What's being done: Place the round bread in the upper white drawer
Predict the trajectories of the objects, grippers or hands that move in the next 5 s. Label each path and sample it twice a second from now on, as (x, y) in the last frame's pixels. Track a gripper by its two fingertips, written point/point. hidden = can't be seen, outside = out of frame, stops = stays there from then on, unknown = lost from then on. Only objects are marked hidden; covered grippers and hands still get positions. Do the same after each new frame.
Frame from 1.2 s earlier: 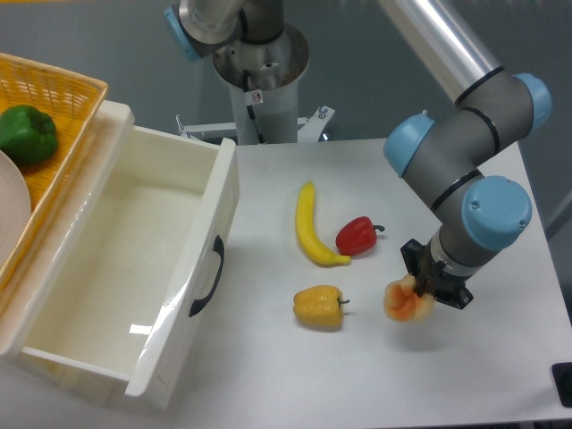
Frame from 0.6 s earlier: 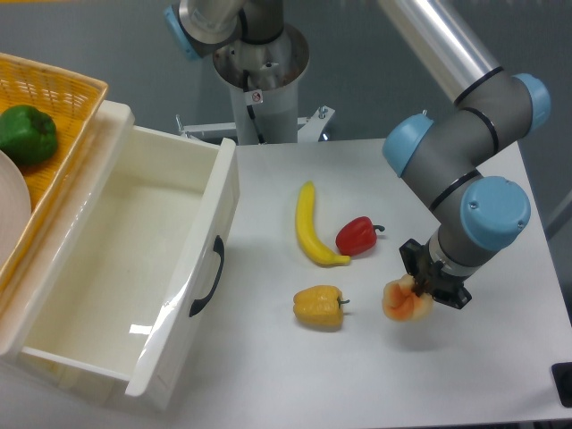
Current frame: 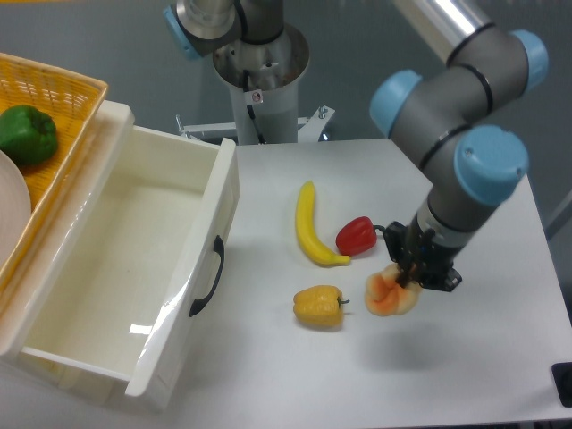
round bread: (392, 290) (348, 276) (280, 261) (206, 246) (162, 242) (138, 248) (137, 253) (137, 259) stops
gripper: (404, 281)/(404, 281) (356, 262)/(356, 262) (290, 242)/(290, 242) (214, 229)/(214, 229) (166, 226)/(166, 226) (151, 238)/(141, 228) (165, 249)/(122, 206) (206, 255)/(157, 216) (306, 258)/(247, 228) (397, 244)/(337, 227) (448, 247)/(393, 226)

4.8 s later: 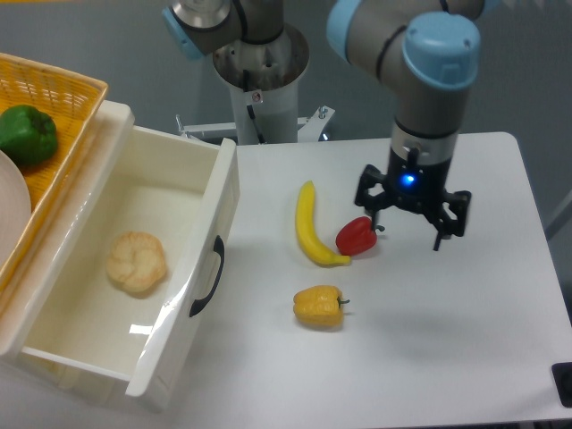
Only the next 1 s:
gripper: (434, 244)/(377, 226) (451, 264)/(400, 239) (468, 287)/(422, 258)

